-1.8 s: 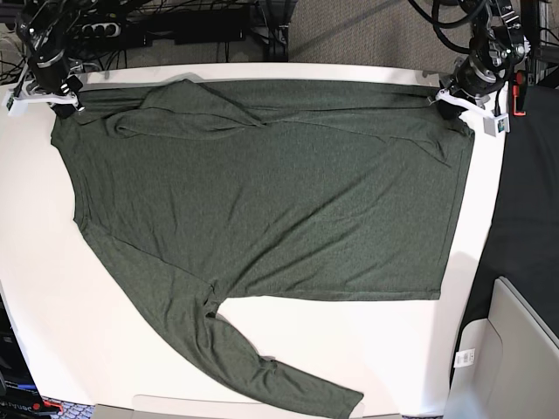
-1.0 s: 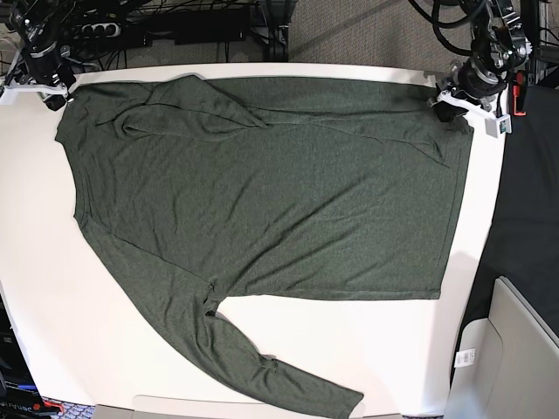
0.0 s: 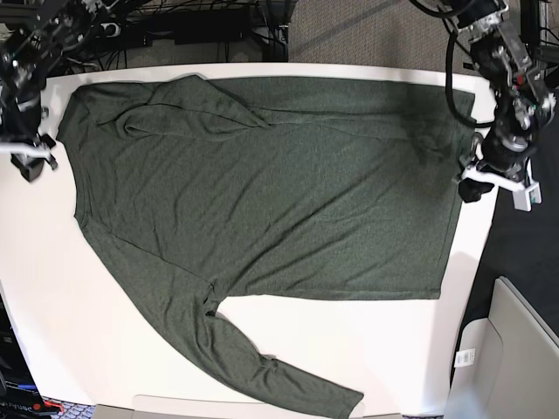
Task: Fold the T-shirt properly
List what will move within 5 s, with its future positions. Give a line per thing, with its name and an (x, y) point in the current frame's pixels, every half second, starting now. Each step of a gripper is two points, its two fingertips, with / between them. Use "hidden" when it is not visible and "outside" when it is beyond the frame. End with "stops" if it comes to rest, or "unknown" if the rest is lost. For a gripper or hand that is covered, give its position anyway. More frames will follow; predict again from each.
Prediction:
robot's left gripper: (474, 191)/(463, 197) (473, 245)/(464, 253) (442, 266)/(432, 273) (460, 267)/(445, 278) (450, 263)/(432, 274) (413, 267)/(393, 272) (403, 266)/(401, 267) (404, 267)/(402, 267) (411, 266)/(409, 266) stops
robot's right gripper: (44, 181)/(34, 171) (73, 267)/(62, 259) (120, 311)/(95, 298) (123, 315)/(96, 302) (124, 315)/(97, 302) (124, 311)/(97, 298) (124, 311)/(97, 298) (117, 301)/(89, 290) (125, 284)/(98, 274) (129, 275)/(102, 268) (125, 264)/(106, 258)

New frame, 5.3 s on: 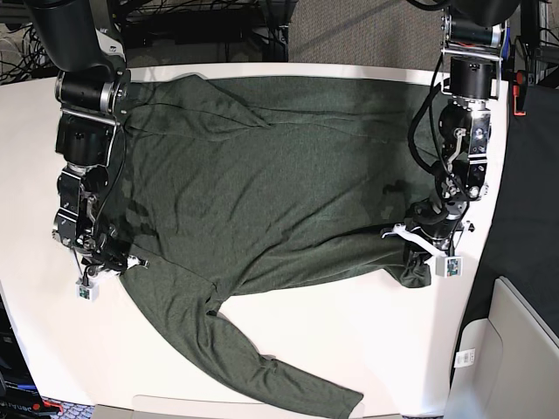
dark green long-sleeved shirt: (259, 202) (259, 201) (258, 195) (257, 189) (257, 186) (258, 185) (257, 185) (256, 182) (255, 177) (253, 173) (252, 170)
robot's left gripper: (411, 263)/(409, 263) (410, 270)/(408, 270) (424, 257)/(422, 257) (429, 240)/(427, 241) (429, 240)/(427, 240) (428, 239)/(426, 240) (428, 240)/(426, 240) (427, 238)/(425, 238) (424, 228)/(422, 228) (448, 213)/(446, 213) (446, 196)/(444, 196)
robot's right gripper: (131, 262)/(125, 260) (114, 255)/(113, 255) (89, 225)/(87, 225) (84, 231)/(77, 230) (127, 256)/(91, 262) (139, 234)/(106, 239) (132, 239)/(131, 239) (116, 237)/(115, 237) (93, 208)/(92, 208) (92, 198)/(91, 198) (93, 184)/(93, 184)

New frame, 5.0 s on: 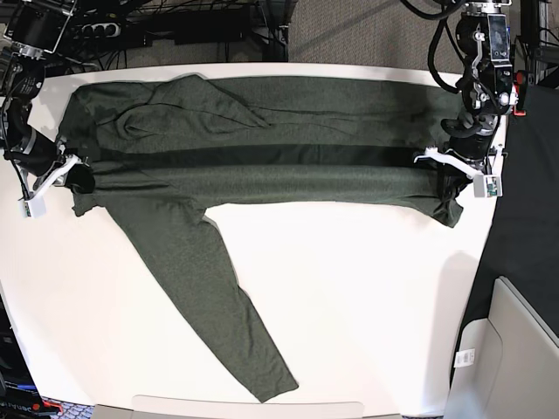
robot's left gripper: (446, 196)/(444, 196) (445, 176)/(443, 176) (451, 172)/(442, 173) (466, 186)/(453, 190) (467, 194)/(453, 197) (461, 192)/(448, 195) (461, 191)/(448, 195) (461, 191)/(448, 195) (461, 191)/(448, 195) (461, 191)/(448, 195) (462, 197)/(449, 200)
robot's right gripper: (93, 184)/(93, 184) (96, 174)/(95, 174) (96, 171)/(95, 171) (94, 168)/(91, 169) (86, 186)/(70, 186) (125, 262)/(109, 262) (174, 289)/(156, 292) (159, 289)/(141, 288) (168, 269)/(139, 266) (174, 259)/(159, 258) (178, 253)/(177, 253)

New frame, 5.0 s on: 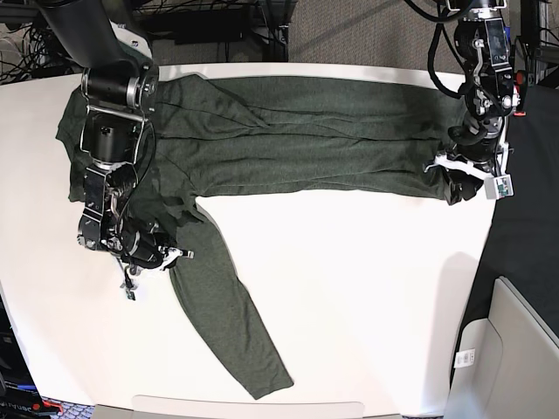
dark green long-sleeved shirt: (251, 167) (252, 162) (257, 153) (258, 150) (258, 149) (258, 149) (258, 149) (258, 149) (259, 146) (259, 142) (259, 138)
robot's left gripper: (462, 197)/(449, 200) (463, 193)/(449, 196) (462, 193)/(449, 196) (462, 193)/(449, 196) (458, 186)/(445, 189) (457, 186)/(444, 189) (457, 187)/(444, 190) (457, 187)/(444, 190) (458, 187)/(445, 190) (458, 187)/(445, 190) (462, 180)/(449, 184)
robot's right gripper: (178, 253)/(177, 253) (196, 240)/(195, 240) (250, 167)/(249, 168) (264, 126)/(263, 128) (220, 177)/(196, 196) (226, 258)/(200, 270) (237, 276)/(209, 277) (248, 267)/(221, 265) (257, 248)/(255, 248) (286, 205)/(284, 206) (374, 164)/(373, 166)

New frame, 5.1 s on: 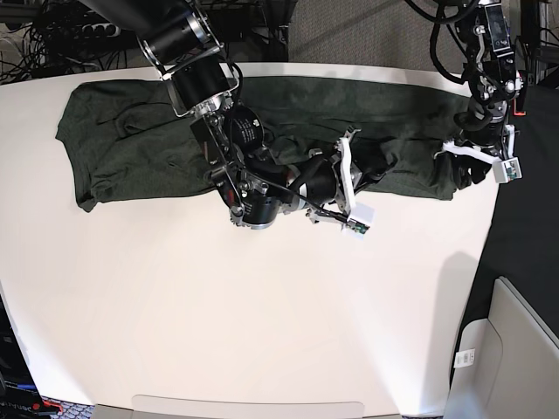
dark green long-sleeved shirt: (259, 137) (259, 137) (259, 137) (259, 137) (259, 137) (259, 137) (259, 137) (258, 137) (257, 137) (255, 138) (242, 139)
robot's left gripper: (470, 181)/(457, 185) (471, 179)/(458, 182) (481, 167)/(465, 172) (477, 152)/(456, 159) (493, 155)/(468, 164) (485, 170)/(461, 178) (483, 156)/(457, 166) (463, 154)/(437, 161) (438, 155)/(417, 157) (425, 156)/(421, 157) (409, 181)/(405, 180)
robot's right gripper: (379, 161)/(378, 163) (386, 153)/(378, 168) (356, 179)/(347, 193) (327, 161)/(319, 177) (287, 160)/(278, 175) (280, 160)/(271, 175) (275, 162)/(265, 176) (275, 162)/(265, 176) (275, 162)/(266, 176) (270, 164)/(260, 178) (197, 183)/(185, 195)

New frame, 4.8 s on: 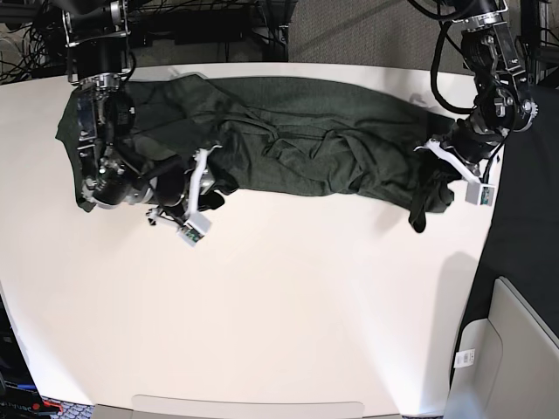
dark green long-sleeved shirt: (252, 140) (225, 138) (205, 138) (202, 136) (201, 137) (201, 137) (201, 137) (203, 137) (212, 140) (219, 142) (219, 142)
robot's left gripper: (427, 183)/(423, 183) (369, 170)/(365, 170) (279, 182)/(275, 180) (249, 155)/(242, 152) (282, 175)/(266, 167) (341, 158)/(321, 157) (337, 148)/(316, 147) (308, 140)/(294, 138) (330, 149)/(323, 148) (339, 154)/(332, 153) (337, 153)/(330, 152)
robot's right gripper: (233, 180)/(221, 192) (176, 193)/(163, 203) (170, 189)/(157, 199) (156, 197)/(143, 206) (157, 197)/(144, 206) (158, 193)/(144, 203) (91, 171)/(76, 178) (72, 146)/(56, 152) (70, 147)/(43, 157) (91, 152)/(66, 159) (117, 154)/(95, 159)

